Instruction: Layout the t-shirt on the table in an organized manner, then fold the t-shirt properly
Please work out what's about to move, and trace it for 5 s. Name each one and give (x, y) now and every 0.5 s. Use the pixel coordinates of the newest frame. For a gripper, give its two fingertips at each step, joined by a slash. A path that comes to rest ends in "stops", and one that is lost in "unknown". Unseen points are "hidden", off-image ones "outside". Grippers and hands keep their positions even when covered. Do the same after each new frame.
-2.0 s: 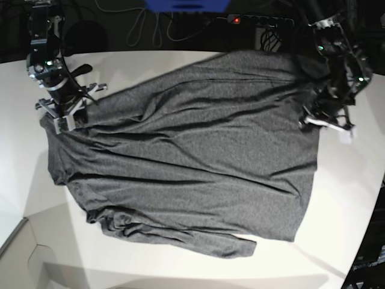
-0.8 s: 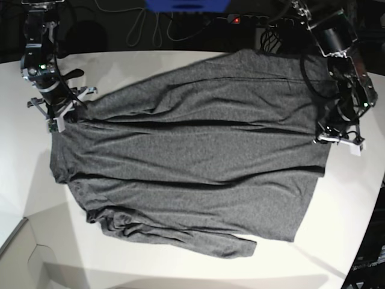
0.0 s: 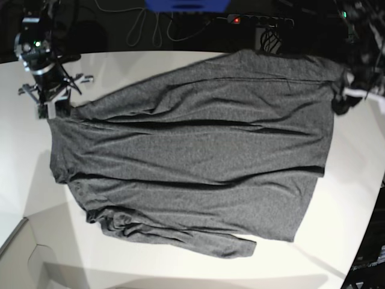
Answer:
robot's left gripper: (351, 101)/(337, 111) (356, 54)/(344, 67) (352, 63)/(340, 76) (342, 65)/(329, 75) (338, 70)/(337, 70) (339, 72)/(338, 73) (347, 74)/(346, 74) (350, 79)/(349, 79) (350, 80)/(349, 80) stops
robot's right gripper: (69, 113)/(68, 113) (72, 106)/(72, 106) (75, 101)/(74, 101) (74, 101)/(74, 101) (74, 101)/(73, 101) (111, 85)/(107, 87) (153, 77)/(138, 86) (156, 77)/(138, 86) (157, 81)/(141, 89) (156, 82)/(141, 89) (147, 82)/(146, 82)

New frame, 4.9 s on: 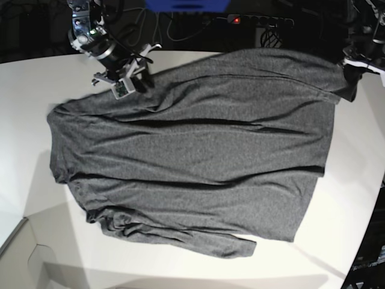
grey long-sleeved t-shirt: (202, 152) (201, 153) (200, 153) (200, 154) (199, 153) (198, 151) (196, 151) (197, 154) (197, 159) (197, 163) (197, 159)
robot's left gripper: (350, 80)/(349, 81) (350, 82)/(349, 83) (358, 80)/(357, 81) (363, 86)/(362, 86) (357, 73)/(356, 74) (355, 63)/(354, 64) (350, 80)/(350, 81) (352, 81)/(351, 81) (353, 92)/(353, 92) (349, 92)/(348, 93) (343, 94)/(342, 94)
robot's right gripper: (152, 81)/(145, 84) (144, 71)/(142, 72) (136, 72)/(135, 72) (133, 78)/(132, 79) (129, 80)/(128, 81) (136, 63)/(134, 64) (123, 56)/(121, 57) (118, 72)/(117, 73) (119, 96)/(118, 96) (121, 105)/(120, 106) (130, 110)/(129, 110)

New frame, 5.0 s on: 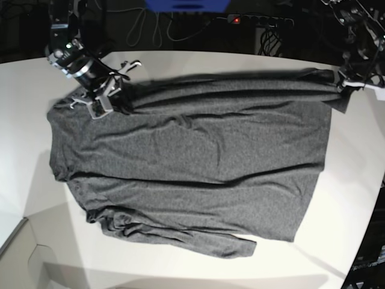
robot's left gripper: (343, 94)/(342, 94) (332, 95)/(328, 98) (335, 92)/(328, 97) (338, 81)/(322, 93) (333, 82)/(317, 94) (325, 89)/(318, 94) (318, 100)/(317, 101) (331, 115)/(330, 116) (333, 116)/(332, 117) (338, 120)/(337, 120) (344, 129)/(343, 130)
robot's right gripper: (130, 110)/(129, 110) (128, 119)/(127, 120) (126, 116)/(124, 116) (131, 112)/(119, 118) (131, 109)/(119, 115) (132, 108)/(117, 116) (135, 96)/(118, 105) (150, 89)/(133, 99) (160, 88)/(145, 98) (152, 87)/(150, 88) (154, 86)/(152, 87)

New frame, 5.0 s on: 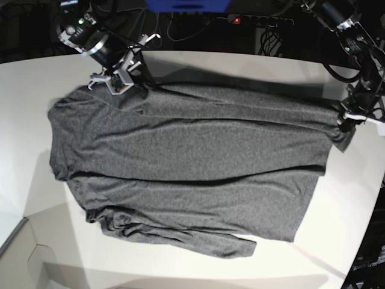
grey long-sleeved t-shirt: (194, 163) (195, 161) (195, 157) (195, 153) (194, 160) (191, 166) (187, 169) (184, 171) stops
robot's left gripper: (344, 129)/(343, 130) (346, 119)/(345, 119) (346, 112)/(345, 113) (350, 114)/(349, 115) (350, 126)/(349, 127) (334, 150)/(333, 150) (328, 169)/(326, 170) (323, 171)/(322, 171) (322, 173)/(321, 174) (325, 172)/(314, 177) (324, 172)/(314, 177)
robot's right gripper: (154, 86)/(152, 87) (154, 81)/(152, 82) (157, 67)/(155, 69) (165, 57)/(163, 59) (160, 86)/(158, 88) (158, 102)/(157, 103) (138, 127)/(136, 128) (138, 133)/(136, 134) (138, 141)/(136, 142) (133, 142)/(120, 149) (114, 91)/(100, 97)

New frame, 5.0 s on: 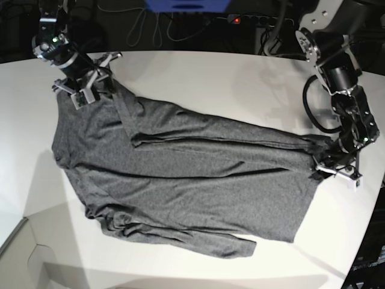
grey long-sleeved t-shirt: (183, 171) (183, 171) (183, 171) (183, 172) (183, 175) (183, 178) (183, 178) (183, 178) (184, 177) (187, 176) (191, 175)
robot's left gripper: (324, 172)/(314, 177) (324, 171)/(314, 177) (324, 172)/(314, 177) (324, 172)/(314, 177) (325, 172)/(314, 177) (325, 172)/(314, 177) (331, 177)/(318, 183) (323, 144)/(307, 154) (315, 144)/(300, 154) (307, 149)/(305, 150) (330, 168)/(328, 168)
robot's right gripper: (114, 91)/(100, 97) (117, 85)/(99, 94) (116, 80)/(105, 85) (102, 91)/(101, 92) (84, 118)/(83, 119) (81, 122)/(80, 123) (80, 126)/(79, 126) (85, 125)/(84, 126) (85, 125)/(84, 126) (85, 125)/(84, 126) (93, 117)/(92, 118)

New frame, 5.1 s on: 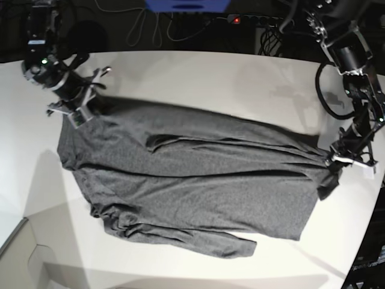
grey long-sleeved t-shirt: (191, 175) (197, 176) (202, 175) (205, 173) (207, 172) (210, 175) (212, 177) (213, 174) (213, 171) (214, 167) (214, 167)
robot's left gripper: (332, 169)/(331, 170) (343, 175)/(342, 176) (348, 176)/(346, 177) (348, 176)/(346, 177) (347, 176)/(346, 177) (348, 176)/(347, 177) (356, 177)/(354, 178) (356, 177)/(355, 178) (354, 170)/(352, 171) (352, 146)/(350, 147) (352, 144)/(350, 145)
robot's right gripper: (102, 111)/(101, 112) (109, 108)/(108, 109) (98, 112)/(90, 116) (109, 92)/(91, 101) (115, 83)/(99, 92) (103, 87)/(102, 88) (91, 108)/(90, 109) (97, 111)/(96, 112) (90, 104)/(79, 109) (99, 113)/(87, 119) (123, 117)/(114, 121)

